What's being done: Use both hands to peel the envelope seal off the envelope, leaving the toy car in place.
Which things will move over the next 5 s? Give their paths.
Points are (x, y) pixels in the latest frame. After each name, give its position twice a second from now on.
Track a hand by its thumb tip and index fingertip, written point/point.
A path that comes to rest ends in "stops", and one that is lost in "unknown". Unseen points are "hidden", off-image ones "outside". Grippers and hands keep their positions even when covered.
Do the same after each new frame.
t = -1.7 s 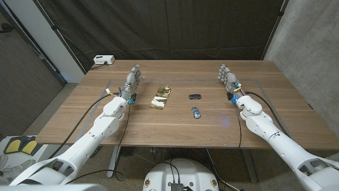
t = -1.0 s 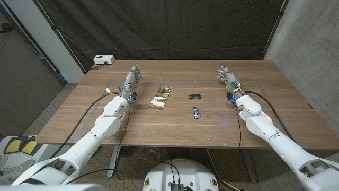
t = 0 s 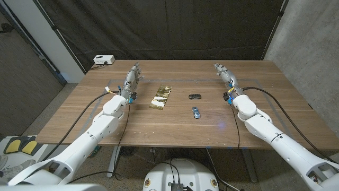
left robot hand: (143, 77)/(138, 63) (148, 74)/(141, 63) (152, 71)/(144, 62) (156, 70)/(147, 63) (156, 77)/(150, 69) (156, 84)/(153, 74) (156, 90)/(155, 80) (156, 93)/(156, 86) (156, 97)/(156, 91) (156, 103)/(157, 95) (155, 106)/(157, 97)
right robot hand: (217, 74)/(215, 65) (211, 72)/(211, 65) (206, 71)/(208, 65) (201, 70)/(206, 66) (200, 72)/(205, 68) (198, 73)/(204, 69) (198, 74)/(203, 70) (198, 75)/(203, 71) (198, 75)/(203, 72) stops

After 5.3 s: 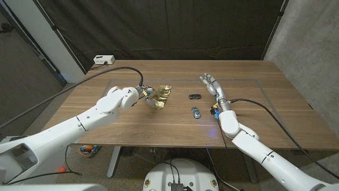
gold foil envelope: (160, 97) (160, 98) (160, 99) (160, 97) (160, 88) (160, 82) (162, 79) (166, 75) (169, 72) (173, 70) (174, 70)
left robot hand: (156, 107)/(157, 98) (155, 105)/(157, 97) (153, 103)/(156, 96) (152, 97)/(155, 92) (151, 86)/(156, 83) (150, 79)/(156, 76) (152, 76)/(159, 74) (156, 73)/(163, 70) (161, 69)/(168, 67) (164, 67)/(172, 65) (165, 67)/(172, 65)
right robot hand: (200, 77)/(205, 74) (201, 77)/(205, 74) (201, 77)/(205, 74) (201, 77)/(205, 74) (200, 77)/(204, 73) (198, 77)/(201, 72) (194, 75)/(196, 69) (189, 74)/(192, 68) (183, 74)/(188, 68) (179, 73)/(185, 68) (177, 73)/(182, 69)

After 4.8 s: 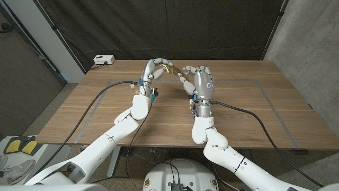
gold foil envelope: (174, 71) (173, 70) (173, 70) (173, 70) (173, 69) (173, 68) (172, 67) (171, 66) (171, 64) stops
left robot hand: (165, 67)/(172, 65) (165, 67)/(172, 65) (164, 67)/(172, 64) (164, 67)/(172, 64) (164, 67)/(171, 64) (163, 66)/(171, 63) (162, 65)/(170, 61) (162, 64)/(169, 59) stops
right robot hand: (178, 73)/(183, 68) (175, 73)/(180, 71) (174, 73)/(179, 72) (173, 73)/(178, 72) (174, 72)/(177, 71) (173, 72)/(176, 71) (175, 70)/(178, 69) (178, 70)/(180, 68) (183, 66)/(183, 65) (187, 61)/(188, 64) (184, 60)/(187, 63)

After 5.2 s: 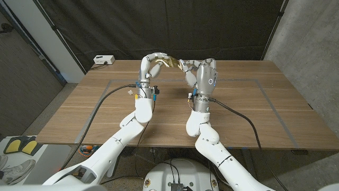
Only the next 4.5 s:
gold foil envelope: (172, 63) (172, 63) (173, 63) (172, 63) (172, 63) (172, 62) (172, 62) (170, 63) (167, 63) (165, 64)
left robot hand: (162, 63)/(169, 58) (162, 63)/(169, 58) (162, 63)/(169, 59) (161, 63)/(169, 58) (160, 62)/(168, 58) (159, 62)/(167, 58) (158, 62)/(166, 57) (157, 62)/(164, 58) (155, 63)/(162, 59) (153, 63)/(160, 58)
right robot hand: (181, 60)/(184, 62) (175, 63)/(182, 64) (175, 64)/(183, 63) (177, 64)/(183, 64) (179, 64)/(182, 65) (181, 63)/(185, 64) (183, 62)/(187, 63) (189, 60)/(193, 62) (194, 58)/(199, 60) (197, 59)/(201, 60)

